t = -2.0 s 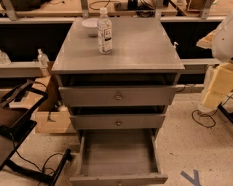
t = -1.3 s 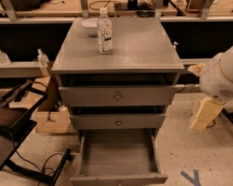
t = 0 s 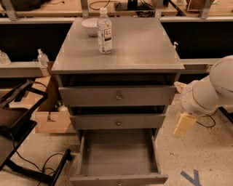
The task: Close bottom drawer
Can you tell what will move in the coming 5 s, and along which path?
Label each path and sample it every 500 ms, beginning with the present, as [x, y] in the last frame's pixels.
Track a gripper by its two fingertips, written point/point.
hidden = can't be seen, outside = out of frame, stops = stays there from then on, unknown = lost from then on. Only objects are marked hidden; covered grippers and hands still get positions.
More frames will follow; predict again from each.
robot gripper with yellow fingers: [175, 84]/[175, 136] [169, 102]/[167, 143] [162, 121]/[159, 150] [157, 137]/[153, 156] [153, 148]/[151, 159] [149, 158]/[149, 163] [148, 171]/[147, 174] [148, 179]/[148, 182] [146, 183]/[146, 185] stops

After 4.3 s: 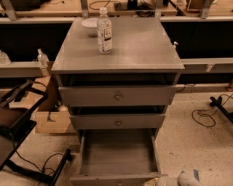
grey drawer with round knob: [119, 156] [119, 156] [119, 155] [119, 153] [119, 153] [119, 153] [119, 152] [119, 150] [119, 149] stops
robot gripper with yellow fingers: [145, 183]/[145, 185] [144, 183]/[144, 185] [144, 182]/[144, 185] [143, 181]/[143, 183] [142, 180]/[142, 182] [141, 180]/[141, 182] [139, 178]/[139, 181] [138, 176]/[138, 178] [137, 174]/[137, 177] [136, 174]/[136, 176] [135, 174]/[135, 176]

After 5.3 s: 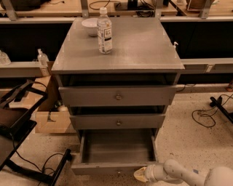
grey drawer with round knob: [119, 147] [119, 147] [118, 146] [118, 146] [118, 146] [118, 146] [118, 146] [118, 145] [118, 140] [118, 139] [118, 137]
robot gripper with yellow fingers: [134, 173]/[134, 175] [135, 172]/[132, 181] [136, 169]/[136, 185] [136, 169]/[135, 185] [135, 170]/[131, 183] [133, 174]/[132, 178] [132, 175]/[132, 177] [134, 169]/[134, 171] [135, 163]/[134, 165] [135, 163]/[135, 165] [135, 160]/[135, 162]

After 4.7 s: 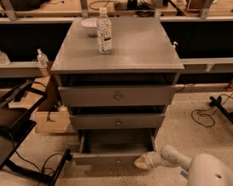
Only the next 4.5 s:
grey drawer with round knob: [118, 139] [118, 136] [118, 134] [118, 132] [118, 131] [118, 129] [118, 126] [118, 125] stops
robot gripper with yellow fingers: [135, 162]/[135, 164] [135, 159]/[135, 161] [135, 157]/[135, 159] [135, 154]/[135, 157] [135, 152]/[135, 154] [134, 150]/[134, 152] [134, 146]/[134, 148] [134, 146]/[134, 148] [134, 143]/[134, 146] [134, 142]/[134, 144]

